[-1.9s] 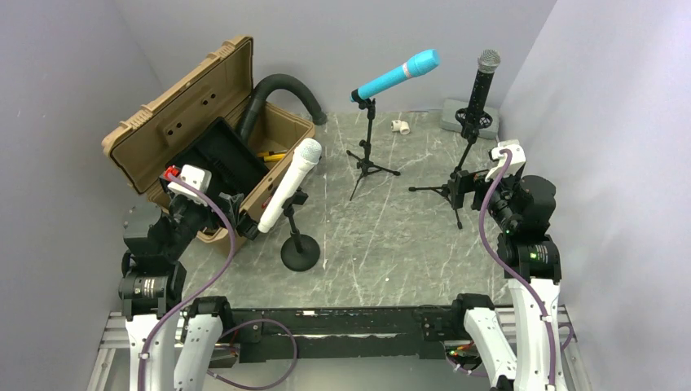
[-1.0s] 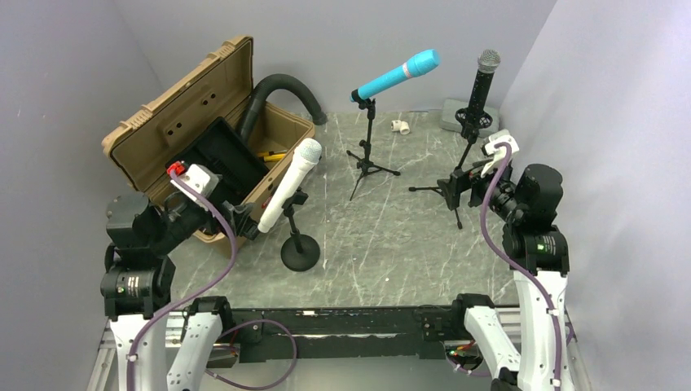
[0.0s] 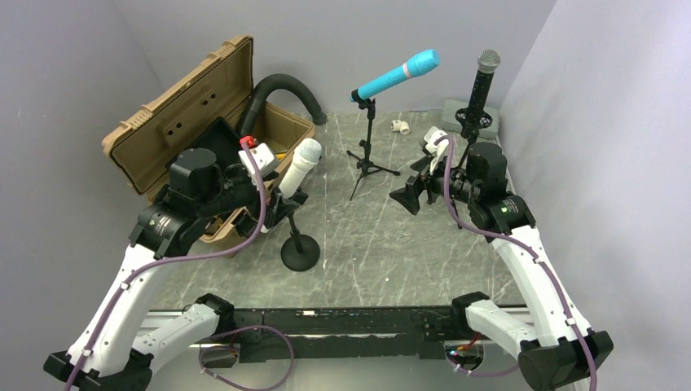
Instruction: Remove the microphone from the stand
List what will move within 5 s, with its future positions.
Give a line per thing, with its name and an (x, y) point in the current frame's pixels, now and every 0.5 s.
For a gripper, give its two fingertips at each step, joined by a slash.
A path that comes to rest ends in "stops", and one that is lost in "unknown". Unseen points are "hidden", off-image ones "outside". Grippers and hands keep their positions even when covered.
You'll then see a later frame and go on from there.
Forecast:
white microphone: (288, 185) (290, 184) (295, 185) (321, 176) (341, 180) stops
black round-base microphone stand: (297, 232) (296, 232) (296, 230) (322, 228) (338, 234) (341, 235) (342, 234) stops
robot's left gripper: (279, 175)/(298, 203) (285, 180)/(299, 200) (298, 188)/(305, 202) (325, 185)/(328, 199) (348, 190)/(347, 205) (348, 190)/(348, 205) (349, 190)/(348, 205) (349, 190)/(349, 204) (348, 190)/(348, 204) (348, 188)/(348, 203) (348, 171)/(349, 202)
robot's right gripper: (390, 193)/(410, 167) (386, 198)/(405, 171) (379, 202)/(395, 173) (366, 204)/(376, 174) (361, 209)/(364, 175) (355, 216)/(356, 183) (351, 211)/(352, 182) (349, 211)/(349, 183) (348, 208)/(349, 186) stops

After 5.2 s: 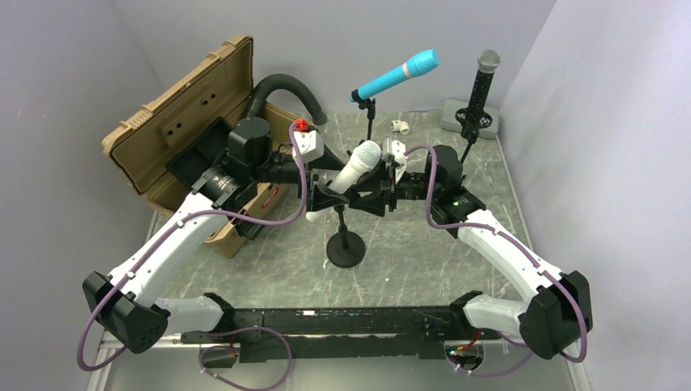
white microphone: (342, 181) (343, 180) (345, 179) (347, 183) (349, 192) (351, 191) (350, 189) (341, 184) (318, 178) (304, 189) (303, 217)
robot's left gripper: (348, 169)/(349, 200) (353, 165)/(358, 190) (357, 170)/(361, 183) (357, 173)/(360, 186) (360, 190)/(359, 204) (361, 187)/(360, 201) (360, 186)/(359, 199) (357, 181)/(356, 195) (324, 164)/(327, 179) (310, 178)/(317, 186) (307, 210)/(316, 212)
robot's right gripper: (348, 205)/(349, 190) (349, 204)/(350, 189) (350, 203)/(352, 188) (350, 209)/(353, 183) (353, 216)/(354, 185) (353, 211)/(352, 197) (353, 208)/(353, 199) (354, 208)/(354, 198) (357, 207)/(358, 196) (359, 211)/(360, 192) (361, 216)/(364, 187)

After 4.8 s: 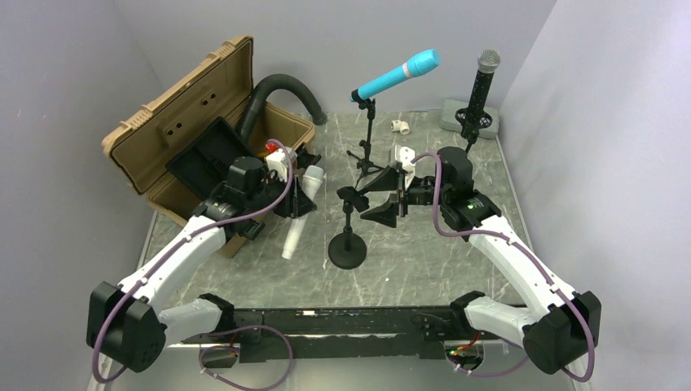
white microphone: (302, 212) (303, 230) (300, 240) (303, 245) (305, 245) (306, 245) (309, 246) (318, 249) stops
black round-base microphone stand: (348, 230) (348, 230) (348, 230) (348, 230) (348, 227) (349, 226) (354, 225) (355, 226) (357, 226) (361, 222) (365, 217)
robot's left gripper: (307, 203)/(316, 206) (306, 225)/(315, 224) (300, 233)/(310, 233) (302, 239)/(313, 240) (305, 237)/(315, 239) (306, 237)/(316, 239) (308, 237)/(318, 239) (317, 239)/(329, 242) (312, 235)/(332, 241) (314, 193)/(338, 206) (333, 190)/(342, 216)
robot's right gripper: (361, 215)/(363, 189) (361, 213)/(364, 182) (358, 211)/(360, 178) (348, 212)/(347, 180) (343, 203)/(343, 188) (345, 202)/(345, 189) (347, 202)/(348, 189) (352, 207)/(353, 192) (355, 204)/(356, 191) (362, 199)/(364, 186) (361, 189)/(364, 176)

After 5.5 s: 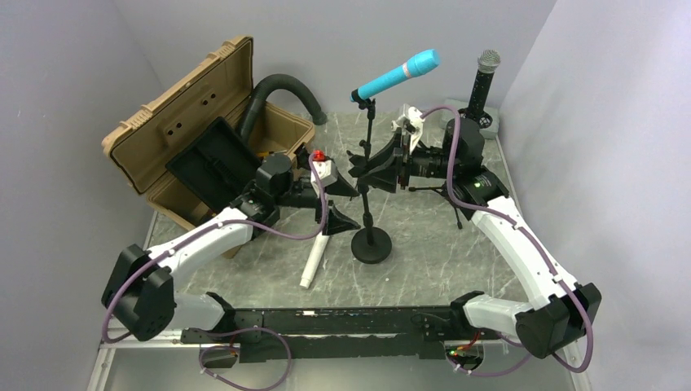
black round-base microphone stand: (368, 212) (365, 207) (364, 209) (358, 192) (348, 155) (350, 155) (353, 154) (359, 152) (365, 148) stops
robot's left gripper: (359, 195)/(360, 225) (374, 197)/(374, 218) (379, 201)/(379, 202) (375, 188)/(375, 189) (359, 137)/(359, 139) (361, 133)/(361, 135) (362, 135)/(362, 136) (361, 148)/(362, 175) (374, 167)/(374, 168) (369, 147)/(381, 154) (351, 135)/(360, 163)
robot's right gripper: (359, 177)/(361, 165) (361, 168)/(363, 157) (363, 170)/(365, 160) (367, 172)/(376, 143) (367, 179)/(375, 150) (355, 198)/(358, 177) (352, 195)/(352, 192) (361, 194)/(360, 190) (361, 193)/(361, 189) (363, 178)/(365, 175) (360, 191)/(361, 188)

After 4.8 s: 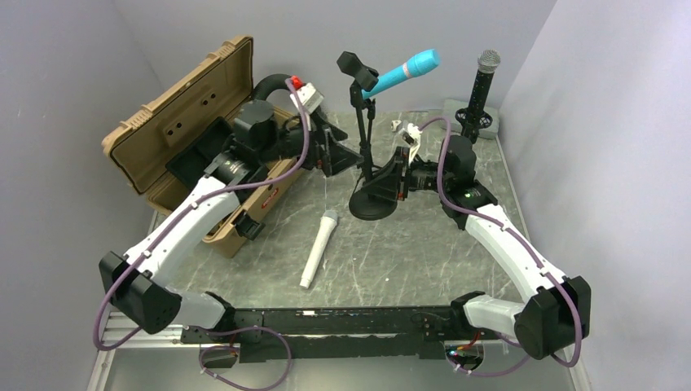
robot's left gripper: (349, 137)/(364, 158) (368, 148)/(368, 167) (378, 154)/(379, 156) (358, 153)/(375, 169) (368, 151)/(368, 176) (380, 160)/(380, 163) (363, 153)/(384, 165) (370, 145)/(373, 174) (382, 163)/(382, 168) (370, 158)/(388, 172) (364, 148)/(372, 177)

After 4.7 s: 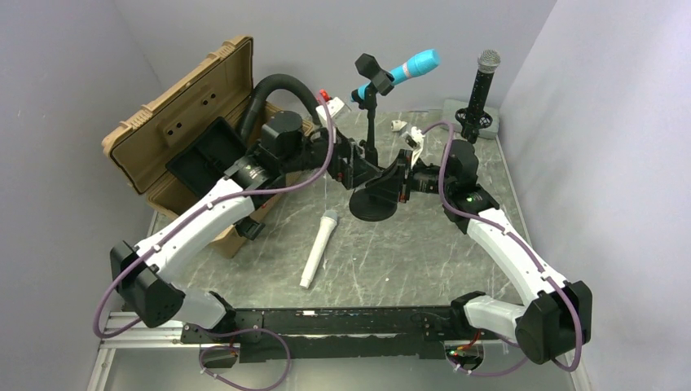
black round-base microphone stand: (371, 144) (372, 149) (373, 146) (373, 148) (372, 154) (371, 157) (372, 152) (375, 154) (376, 159) stops
robot's left gripper: (363, 152)/(380, 172) (374, 154)/(375, 180) (383, 165)/(383, 169) (363, 156)/(383, 167) (371, 146)/(371, 174) (385, 172)/(385, 177) (380, 164)/(388, 169) (351, 146)/(373, 162) (378, 151)/(380, 177) (385, 163)/(387, 172) (374, 149)/(384, 177)
robot's right gripper: (364, 188)/(365, 185) (364, 198)/(363, 194) (363, 193)/(364, 188) (364, 191)/(365, 187) (364, 203)/(363, 198) (363, 203)/(363, 199) (364, 197)/(365, 194) stops

